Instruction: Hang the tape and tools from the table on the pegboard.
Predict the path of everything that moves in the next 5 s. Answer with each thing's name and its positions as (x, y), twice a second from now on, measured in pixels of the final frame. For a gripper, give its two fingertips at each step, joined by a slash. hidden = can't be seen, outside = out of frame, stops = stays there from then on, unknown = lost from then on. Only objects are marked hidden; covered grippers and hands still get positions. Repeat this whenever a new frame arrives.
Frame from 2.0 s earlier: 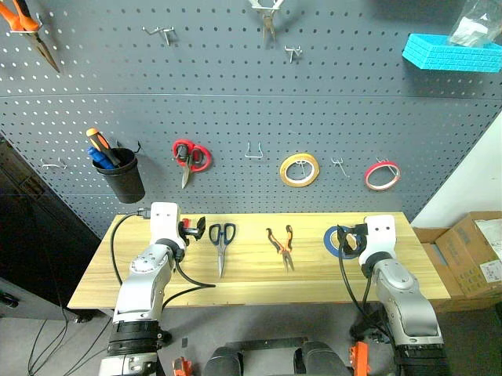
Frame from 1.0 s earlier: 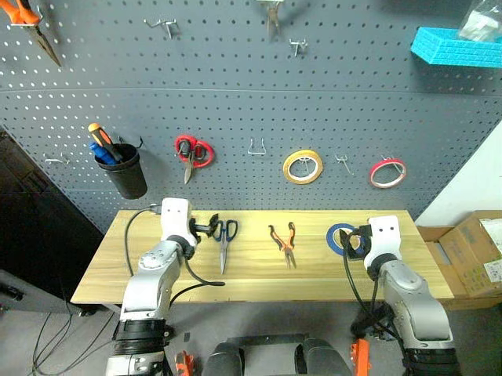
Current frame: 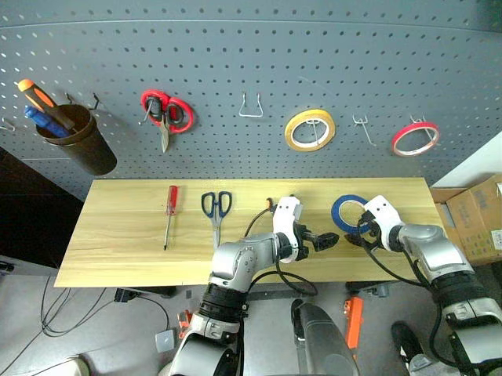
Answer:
blue tape roll: (351, 214) (352, 212) (358, 216) (362, 214) (364, 174) (360, 154) (347, 162) (342, 164) (339, 152) (361, 141) (360, 140)
orange-handled pliers: (283, 221) (282, 219) (285, 219) (285, 222) (285, 231) (284, 237) (283, 237) (283, 237) (279, 230) (288, 223) (284, 223)
blue-handled scissors: (217, 215) (217, 214) (218, 213) (219, 217) (221, 229) (223, 236) (222, 237) (222, 237) (216, 230) (222, 217) (218, 216)
red-handled screwdriver: (170, 214) (169, 211) (171, 211) (172, 212) hidden hidden (180, 233) (179, 232) (173, 227) (178, 213) (172, 213)
left gripper: (307, 226)/(339, 237) (304, 226)/(334, 238) (303, 222)/(333, 232) (298, 204)/(328, 216) (292, 177)/(321, 190) (289, 160)/(317, 172) (296, 160)/(323, 168) (290, 171)/(318, 180) (253, 226)/(282, 235) (224, 252)/(254, 257) (215, 254)/(247, 258)
right gripper: (362, 221)/(344, 237) (355, 216)/(336, 231) (357, 223)/(345, 235) (359, 228)/(353, 235) (356, 189)/(349, 197) (350, 169)/(343, 178) (339, 175)/(331, 185) (334, 190)/(322, 200) (327, 239)/(313, 249) (304, 222)/(292, 234) (298, 222)/(285, 231)

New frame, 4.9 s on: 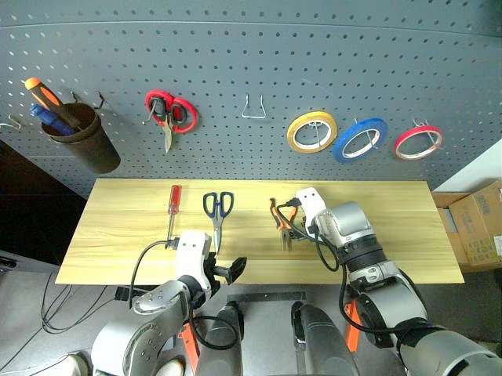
orange-handled pliers: (284, 223) (284, 223) (283, 224) (281, 224) (280, 225) (283, 226) (278, 223) (275, 222) stops
right gripper: (298, 222)/(285, 233) (298, 218)/(281, 222) (293, 217)/(277, 219) (288, 216)/(274, 216) (280, 211)/(263, 214) (276, 229)/(255, 240) (286, 231)/(270, 244) (289, 228)/(276, 240) (282, 219)/(269, 230) (277, 222)/(263, 232) (277, 223)/(264, 232)

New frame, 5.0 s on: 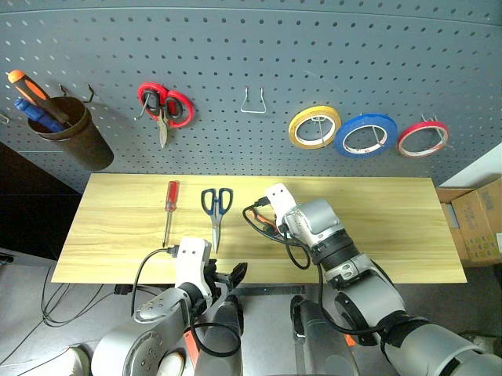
blue tape roll: (366, 136) (363, 136) (369, 138) (355, 150) (359, 160) (361, 161) (359, 160) (352, 157) (350, 150) (350, 144) (349, 143)
orange-handled pliers: (273, 222) (277, 219) (303, 215) (260, 116) (248, 70) (263, 111) (267, 121) (258, 125) (249, 118) (245, 113) (243, 112)
blue-handled scissors: (217, 213) (217, 213) (219, 213) (221, 224) (227, 226) (228, 226) (228, 225) (225, 225) (219, 223) (216, 221) (213, 221)
red-handled screwdriver: (170, 209) (170, 209) (173, 209) hidden (184, 221) (186, 220) (186, 220) (183, 220) (174, 220) (171, 219) (169, 219)
left gripper: (215, 259)/(247, 262) (216, 260)/(248, 263) (238, 222)/(267, 230) (224, 170)/(256, 176) (212, 134)/(244, 139) (213, 134)/(247, 136) (214, 145)/(248, 148) (208, 188)/(241, 187) (203, 219)/(237, 218) (195, 229)/(230, 226) (200, 230)/(218, 229)
right gripper: (277, 223)/(264, 232) (281, 222)/(273, 227) (311, 219)/(303, 225) (267, 129)/(257, 135) (253, 83)/(244, 88) (268, 123)/(258, 126) (278, 136)/(261, 143) (289, 168)/(267, 195) (269, 198)/(263, 241) (275, 205)/(271, 245) (278, 204)/(274, 242)

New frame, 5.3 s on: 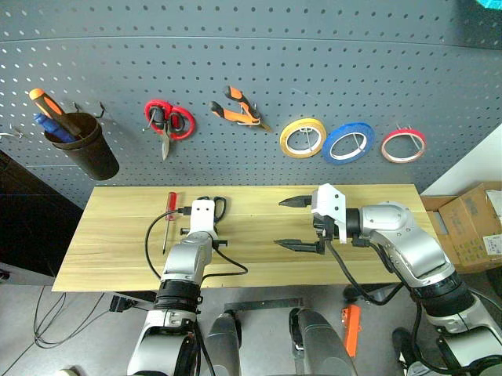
blue tape roll: (348, 143) (351, 144) (357, 146) (361, 152) (360, 155) (359, 156) (358, 156) (358, 156) (358, 155) (358, 149) (360, 142)
orange-handled pliers: (242, 112) (245, 111) (252, 112) (260, 117) (260, 120) (260, 121) (259, 122) (259, 122) (258, 122) (255, 115) (252, 106)
blue-handled scissors: (210, 221) (203, 209) (180, 179) (162, 162) (170, 151) (177, 151) (186, 149) (192, 148) (192, 150) (185, 142) (173, 133)
red-handled screwdriver: (169, 219) (169, 219) hidden (181, 217) (182, 218) (183, 219) hidden hidden hidden hidden (174, 212)
left gripper: (205, 230)/(211, 230) (199, 220)/(204, 220) (178, 193)/(185, 193) (160, 176)/(168, 176) (168, 166)/(176, 166) (176, 167)/(183, 167) (183, 165)/(191, 165) (183, 170)/(202, 170) (175, 180)/(209, 180) (153, 215)/(189, 214) (141, 235)/(176, 234)
right gripper: (278, 204)/(274, 241) (285, 177)/(270, 211) (286, 140)/(261, 172) (282, 130)/(258, 162) (284, 124)/(258, 155) (289, 123)/(261, 154) (291, 123)/(263, 154) (293, 124)/(265, 154) (298, 143)/(272, 172) (279, 183)/(260, 215) (262, 213)/(251, 249)

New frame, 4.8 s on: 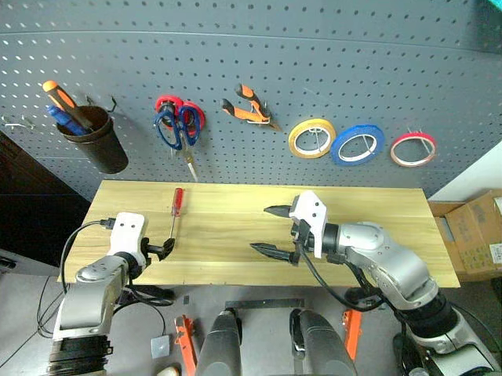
blue tape roll: (358, 145) (362, 138) (363, 133) (365, 131) (365, 131) (366, 132) (369, 147) (369, 162) (368, 161) (363, 160) (361, 165)
orange-handled pliers: (253, 110) (250, 100) (247, 96) (246, 92) (246, 92) (248, 94) (262, 108) (273, 125) (271, 125) (267, 124) (268, 132)
blue-handled scissors: (180, 136) (164, 129) (163, 127) (166, 122) (163, 121) (160, 124) (186, 133) (204, 145) (206, 143) (198, 143) (202, 146)
red-handled screwdriver: (175, 214) (172, 210) (168, 208) (168, 206) (168, 206) (168, 211) (129, 136) (79, 52) (117, 81) (129, 117) (137, 125)
left gripper: (138, 240)/(173, 238) (144, 226)/(178, 225) (149, 206)/(180, 205) (156, 199)/(184, 197) (166, 200)/(173, 201) (169, 201)/(176, 203) (125, 124)/(134, 124) (71, 38)/(81, 36) (111, 68)/(119, 67) (97, 83)/(129, 80) (144, 139)/(183, 135)
right gripper: (264, 209)/(249, 244) (259, 215)/(253, 252) (260, 210)/(254, 246) (267, 206)/(260, 240) (267, 203)/(260, 237) (271, 182)/(257, 215) (271, 150)/(248, 180) (270, 128)/(245, 153) (278, 132)/(251, 155) (279, 133)/(255, 157) (303, 171)/(275, 193)

